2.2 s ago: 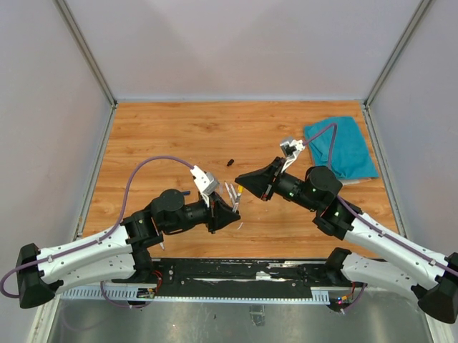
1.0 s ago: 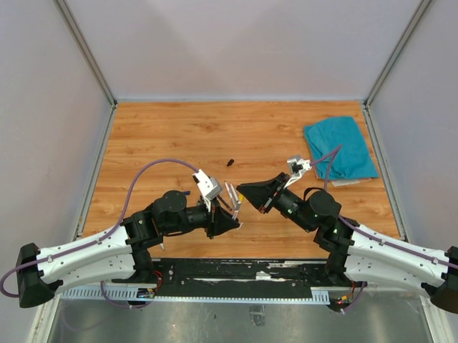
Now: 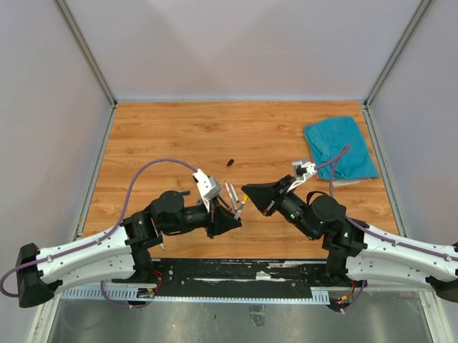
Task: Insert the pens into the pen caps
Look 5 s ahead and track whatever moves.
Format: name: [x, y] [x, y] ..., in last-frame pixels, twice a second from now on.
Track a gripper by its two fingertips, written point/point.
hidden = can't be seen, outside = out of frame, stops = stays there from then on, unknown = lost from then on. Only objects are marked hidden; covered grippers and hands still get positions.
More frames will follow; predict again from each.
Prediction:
white pen with yellow end: [239, 209] [234, 203] [230, 190] [230, 176] hidden hidden [185, 164] stops
yellow pen cap: [245, 197] [239, 189] [234, 174] [221, 151] hidden hidden hidden hidden hidden [186, 150] [186, 150]
robot's left gripper: [240, 219]/[241, 220] [237, 212]/[237, 213] [232, 205]/[233, 205] [224, 178]/[225, 178] [192, 168]/[193, 168] [184, 164]/[185, 164] [184, 169]/[186, 169] [182, 168]/[186, 168] [181, 168]/[187, 169] [180, 150]/[187, 150] [172, 157]/[179, 157]
robot's right gripper: [243, 189]/[244, 188] [252, 184]/[265, 177] [276, 179]/[296, 174] [282, 199]/[300, 196] [280, 209]/[298, 206] [280, 214]/[297, 210] [279, 215]/[296, 211] [279, 215]/[296, 211] [279, 215]/[296, 211] [279, 216]/[297, 211] [270, 213]/[286, 209]

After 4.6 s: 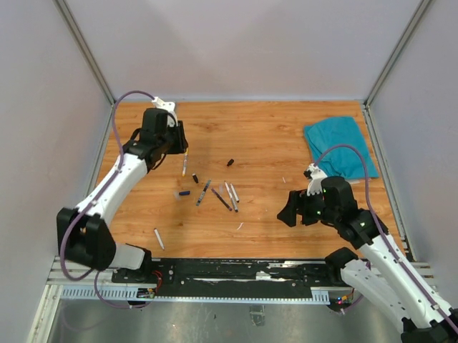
white pen with blue end: [231, 197] [231, 197] [231, 197] [231, 197] [231, 197] hidden hidden hidden [214, 177] [199, 171] [197, 171]
robot's left gripper: [180, 144]/[187, 144] [170, 165]/[177, 165] [170, 170]/[178, 171] [171, 170]/[179, 170] [171, 170]/[179, 171] [171, 170]/[179, 171] [171, 171]/[179, 171] [170, 169]/[180, 169] [184, 174]/[192, 173] [194, 179]/[200, 179] [202, 179]/[203, 179]
robot's right gripper: [278, 215]/[296, 211] [262, 211]/[278, 206] [244, 204]/[261, 197] [237, 205]/[247, 200] [234, 207]/[240, 204] [234, 208]/[238, 205] [234, 208]/[237, 207] [234, 201]/[236, 200] [220, 197]/[222, 196] [202, 191]/[203, 191] [201, 191]/[202, 191]

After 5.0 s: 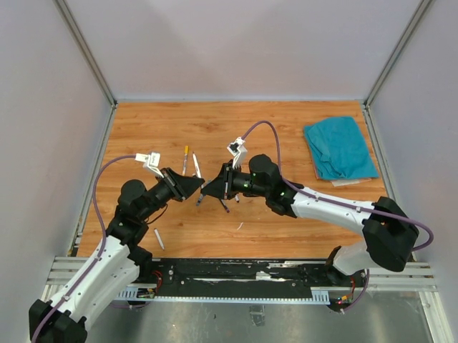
white pen with blue end: [198, 171] [196, 171] [174, 155] [154, 162] [146, 165] stops
robot's left gripper: [202, 179]/[203, 179] [201, 179]/[202, 179] [178, 161]/[179, 161] [157, 168]/[159, 168] [149, 170]/[151, 170] stops
robot's right gripper: [201, 191]/[202, 191] [200, 192]/[206, 189] [207, 188]/[218, 182] [197, 193]/[206, 184] [189, 192]/[194, 181] [181, 198]/[184, 188] [183, 196]/[184, 189] [183, 194]/[184, 189] [184, 193]/[184, 191] [184, 181]/[184, 179] [228, 208]/[228, 206]

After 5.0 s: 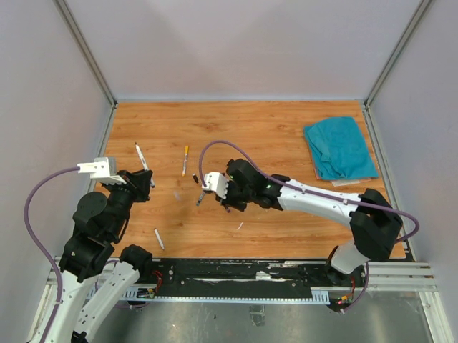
robot's right gripper: [225, 205]/[225, 203] [245, 209]/[248, 204] [245, 176]/[262, 167] [234, 172]/[251, 162] [235, 174]/[248, 166] [236, 172]/[245, 165] [241, 172]/[248, 167] [257, 194]/[265, 189] [257, 232]/[266, 226] [252, 228]/[264, 223] [248, 225]/[266, 215]

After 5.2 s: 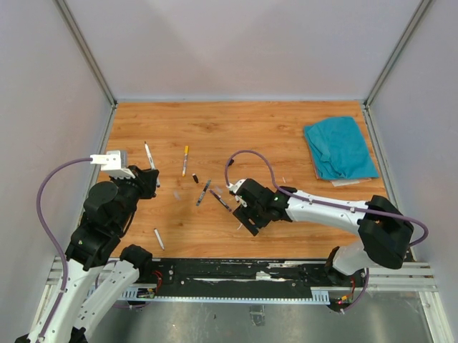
white pen with blue end: [152, 164] [152, 164] [152, 164] [153, 164] [153, 164] [154, 164] [154, 164] [161, 165] [175, 166] [210, 185] [233, 198]
dark blue pen cap: hidden hidden hidden hidden [259, 227] [259, 228] [260, 229] [261, 229] hidden hidden [262, 182]
robot's left gripper: [155, 170]/[157, 169] [155, 170]/[157, 169] [155, 170]/[157, 169] [156, 169]/[158, 169] [156, 170]/[158, 170] [156, 170]/[158, 170] [156, 170]/[157, 170] [160, 170]/[162, 170] [176, 172]/[178, 172] [216, 196]/[218, 197] [234, 203]/[235, 203]
robot's right gripper: [250, 229]/[264, 214] [255, 234]/[262, 220] [254, 230]/[258, 220] [255, 228]/[257, 225] [256, 226]/[260, 224] [256, 227]/[261, 224] [256, 230]/[260, 227] [263, 225]/[265, 223] [264, 210]/[267, 208] [257, 199]/[260, 198] [263, 181]/[266, 181]

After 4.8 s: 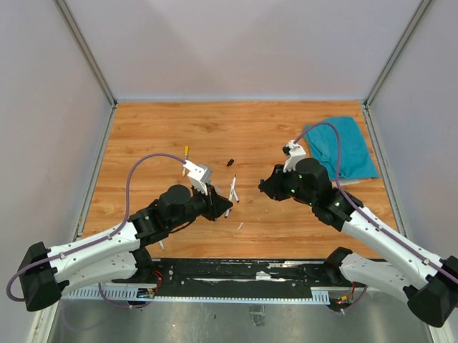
white pen with blue end: [230, 196] [239, 203] [245, 208] stops
dark blue pen cap: [261, 184] [264, 177] [263, 172] [259, 173] [257, 179] [255, 182] [254, 187] [253, 188] [251, 185] stops
robot's left gripper: [230, 202]/[232, 202] [239, 208]/[240, 209] [245, 214]/[246, 215] [245, 213]/[246, 214] [245, 213]/[246, 214] [245, 213]/[246, 214] [245, 213]/[247, 214] [247, 212]/[248, 213] [246, 208]/[247, 209] stops
robot's right gripper: [260, 185]/[263, 184] [266, 176]/[268, 175] [262, 169]/[263, 169] [258, 173]/[259, 173] [256, 178]/[257, 178] [255, 182]/[256, 182] [253, 186]/[254, 186] [252, 188]/[253, 188] [255, 191]/[262, 187] [255, 177]/[265, 174] [252, 177]/[258, 176]

